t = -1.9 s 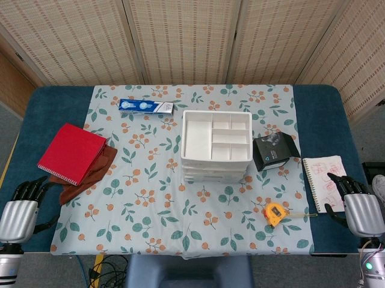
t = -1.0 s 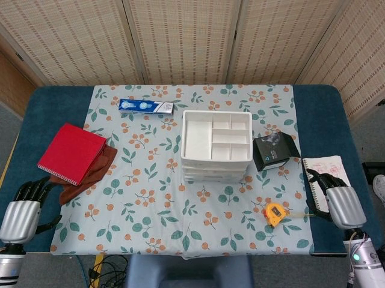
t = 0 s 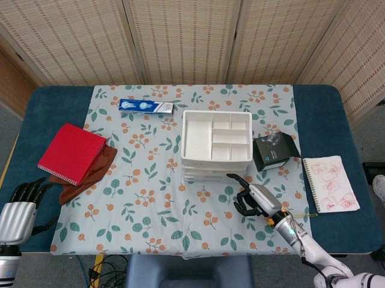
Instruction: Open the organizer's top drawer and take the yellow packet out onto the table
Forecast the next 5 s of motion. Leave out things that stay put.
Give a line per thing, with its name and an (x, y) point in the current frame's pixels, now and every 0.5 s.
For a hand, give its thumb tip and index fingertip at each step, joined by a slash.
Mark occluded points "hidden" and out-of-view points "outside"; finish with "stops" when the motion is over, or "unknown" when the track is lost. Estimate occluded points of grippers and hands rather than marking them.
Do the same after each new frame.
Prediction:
clear plastic organizer drawer: (215, 154) (215, 154) (215, 153) (214, 154) (214, 159) (215, 163) (215, 163) (215, 165) (215, 172) (216, 180) (216, 181)
left robot hand: (58, 217)/(53, 185) (58, 216)/(52, 184) (57, 215)/(51, 183) (58, 214)/(52, 183) (59, 215)/(53, 183) (62, 214)/(55, 183) (64, 215)/(58, 183) (64, 215)/(59, 183) stops
right robot hand: (235, 203)/(227, 175) (215, 196)/(209, 168) (211, 193)/(205, 168) (211, 191)/(202, 168) (213, 196)/(203, 175) (218, 204)/(207, 180) (229, 198)/(220, 171) (235, 196)/(224, 176) (237, 203)/(225, 189) (240, 212)/(228, 197) (243, 213)/(231, 196)

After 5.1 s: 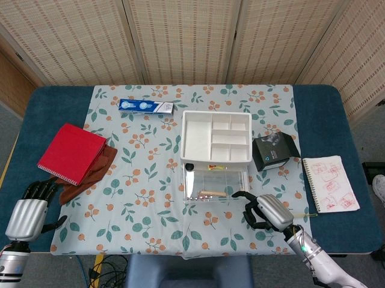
small yellow packet: (217, 166) (217, 166) (217, 166) (217, 166) (217, 166) (218, 166) (223, 168) (224, 169) (226, 170) (221, 174) (219, 176)
left robot hand: (67, 216)/(61, 184) (66, 215)/(60, 184) (61, 217)/(56, 184) stops
right robot hand: (244, 212)/(232, 196) (249, 200)/(235, 183) (238, 190)/(218, 172) (220, 191)/(202, 176) (216, 187)/(199, 171) (218, 185)/(203, 169) (226, 189)/(212, 173) (231, 187)/(218, 169) (234, 187)/(222, 168) (229, 193)/(215, 177) (232, 189)/(218, 172)

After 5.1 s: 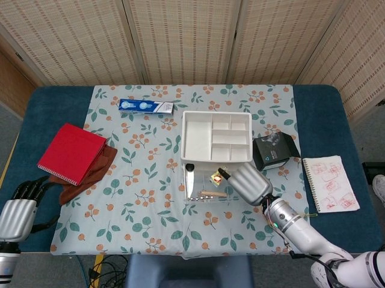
small yellow packet: (218, 176) (218, 176) (218, 176) (218, 176) (218, 176) (218, 176) (217, 178) (214, 182) stops
right robot hand: (233, 188)/(219, 170) (226, 190)/(211, 173) (225, 190)/(207, 170) (227, 189)/(209, 168) (226, 188)/(208, 168) (231, 187)/(217, 169) (232, 190)/(220, 171) (229, 192)/(215, 173) (232, 193)/(215, 168) (227, 191)/(210, 169) (217, 190)/(202, 175)

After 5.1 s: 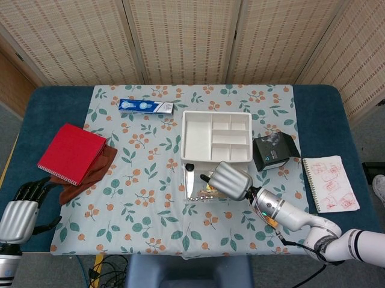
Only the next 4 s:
small yellow packet: (212, 181) (212, 181) (214, 183) (215, 183) (214, 181) (218, 175) (257, 180) (269, 193) (249, 206)
left robot hand: (61, 217)/(56, 184) (61, 217)/(56, 184) (62, 217)/(57, 185) (62, 217)/(57, 185) (62, 217)/(57, 184) (63, 216)/(58, 184) (67, 215)/(62, 183) (70, 215)/(64, 183) (70, 216)/(65, 184)
right robot hand: (215, 190)/(201, 176) (212, 189)/(201, 178) (212, 188)/(204, 179) (212, 188)/(205, 179) (211, 185)/(204, 177) (217, 180)/(211, 172) (258, 184)/(252, 174) (273, 196)/(266, 185) (262, 206)/(256, 192)

